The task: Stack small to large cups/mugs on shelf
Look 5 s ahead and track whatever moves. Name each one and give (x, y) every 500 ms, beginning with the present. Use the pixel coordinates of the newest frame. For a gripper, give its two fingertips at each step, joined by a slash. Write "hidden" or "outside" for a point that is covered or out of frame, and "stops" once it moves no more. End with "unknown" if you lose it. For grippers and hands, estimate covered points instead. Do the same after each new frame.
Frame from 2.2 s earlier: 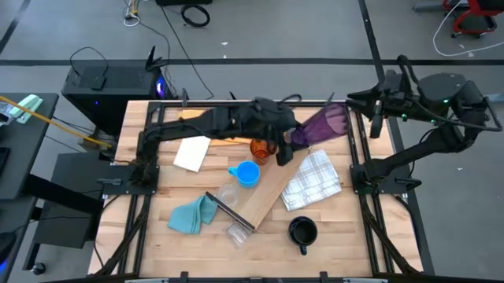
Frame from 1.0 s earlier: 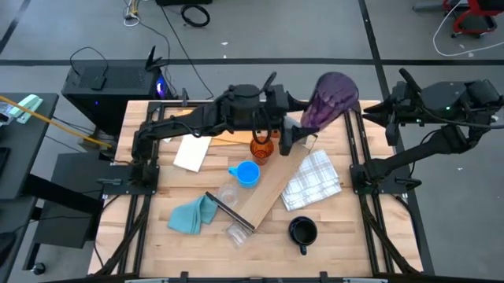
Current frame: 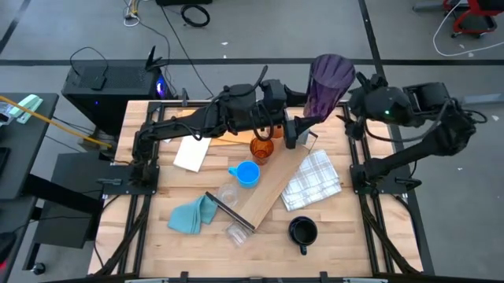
purple translucent tumbler: (328, 86) (326, 86) (322, 83) (319, 80) (315, 77) (313, 80) (311, 82) (315, 82) (322, 79) stops
robot's left gripper: (313, 96)/(321, 116) (310, 94)/(318, 114) (300, 85)/(308, 104) (300, 86)/(308, 105) (300, 88)/(308, 108) (302, 90)/(308, 111) (303, 92)/(309, 113) (303, 91)/(309, 113) (303, 90)/(310, 113) (304, 93)/(310, 117) (304, 93)/(311, 121)
robot's right gripper: (336, 116)/(347, 93) (333, 106)/(343, 85) (333, 97)/(339, 71) (318, 100)/(326, 70) (322, 99)/(327, 69) (306, 109)/(309, 79) (303, 107)/(305, 81) (306, 105)/(308, 79) (312, 100)/(315, 74) (313, 98)/(317, 72) (314, 96)/(318, 70)

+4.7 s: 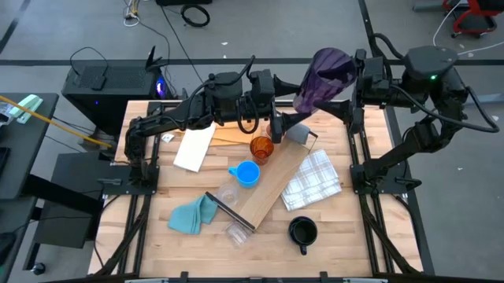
purple translucent tumbler: (324, 79) (324, 79) (334, 68) (324, 75) (317, 81) (337, 76) (379, 71) (409, 74) (408, 86) (369, 110) (330, 126)
robot's left gripper: (304, 93)/(310, 118) (304, 93)/(311, 121) (299, 92)/(307, 119) (266, 52)/(279, 77) (222, 25)/(238, 51) (221, 27)/(236, 54) (221, 26)/(236, 51) (221, 25)/(236, 48) stops
robot's right gripper: (314, 97)/(318, 71) (314, 96)/(318, 70) (320, 88)/(326, 63) (318, 98)/(324, 74) (303, 105)/(310, 81) (326, 93)/(336, 71) (362, 91)/(367, 67) (404, 87)/(408, 65) (398, 102)/(403, 83) (358, 124)/(361, 108) (324, 135)/(327, 120)

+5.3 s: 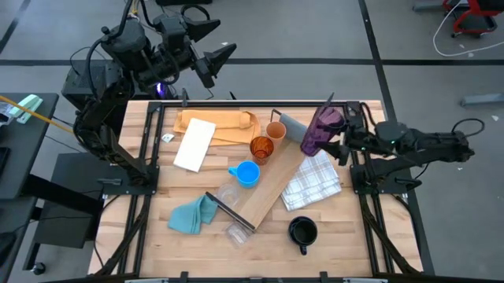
purple translucent tumbler: (321, 130) (312, 141) (307, 149) (303, 151) (300, 152) (298, 151) (297, 150) (295, 149) stops
robot's left gripper: (220, 22)/(235, 45) (220, 21)/(236, 46) (220, 21)/(236, 47) (220, 20)/(236, 47) (220, 21)/(236, 48) (224, 27)/(238, 56) stops
robot's right gripper: (314, 140)/(319, 127) (305, 151)/(310, 138) (301, 159)/(306, 145) (299, 165)/(302, 150) (293, 162)/(297, 148) (291, 160)/(296, 145) (291, 160)/(297, 144) (288, 159)/(296, 143) stops

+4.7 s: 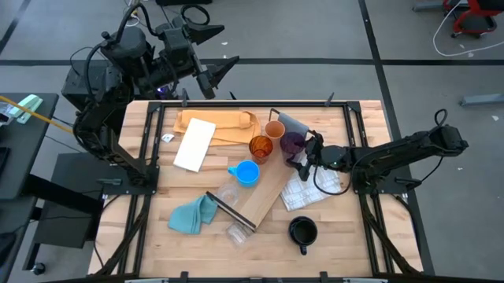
robot's left gripper: (224, 27)/(239, 57) (224, 28)/(239, 57) (224, 28)/(239, 57) (224, 28)/(239, 58) (224, 29)/(239, 59) (224, 29)/(239, 59) (227, 37)/(240, 64) (259, 88)/(265, 114) (266, 98)/(274, 119) (242, 77)/(253, 95) (209, 61)/(220, 75)
robot's right gripper: (286, 160)/(295, 143) (286, 159)/(295, 143) (286, 160)/(295, 142) (285, 162)/(294, 146) (286, 164)/(295, 148) (296, 191)/(300, 177) (323, 194)/(314, 177) (381, 130)/(366, 112) (395, 120)/(381, 102) (390, 100)/(386, 89) (389, 98)/(385, 87)

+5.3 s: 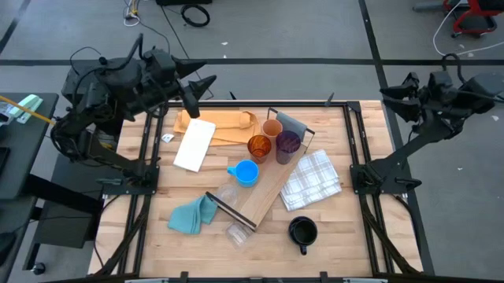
robot's left gripper: (206, 62)/(216, 76) (184, 77)/(194, 85) (181, 103)/(189, 111) (177, 105)/(184, 112) (176, 105)/(183, 114) (176, 105)/(183, 115) (176, 106)/(183, 115) (176, 105)/(183, 115) (178, 105)/(185, 114) (205, 138)/(207, 149) (200, 147)/(202, 158)
robot's right gripper: (380, 102)/(378, 92) (354, 130)/(354, 127) (330, 168)/(330, 161) (312, 203)/(311, 197) (286, 227)/(285, 218) (286, 221)/(285, 207) (303, 222)/(301, 209) (306, 231)/(304, 218) (303, 230)/(302, 217) stops

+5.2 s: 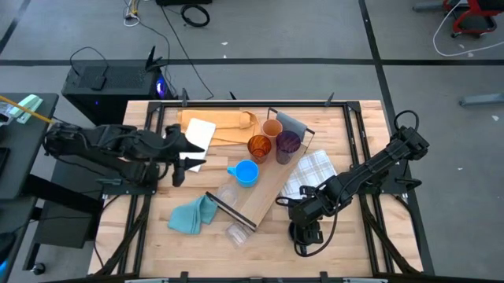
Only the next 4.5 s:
smoky gray translucent cup: (303, 231) (303, 231) (303, 231) (304, 237) (301, 231) (285, 199) (276, 181) (276, 179) stops
black mug: (302, 233) (302, 233) (302, 233) (302, 242) (298, 239) (292, 235) stops
robot's left gripper: (204, 151)/(206, 162) (215, 163)/(214, 174) stops
robot's right gripper: (301, 228)/(300, 219) (301, 229)/(300, 219) (303, 229)/(303, 221) (303, 224)/(303, 224) (300, 213)/(300, 213) (292, 184)/(292, 184) (289, 172)/(289, 172) (286, 171)/(286, 171) (284, 169)/(284, 169) (281, 171)/(282, 170)

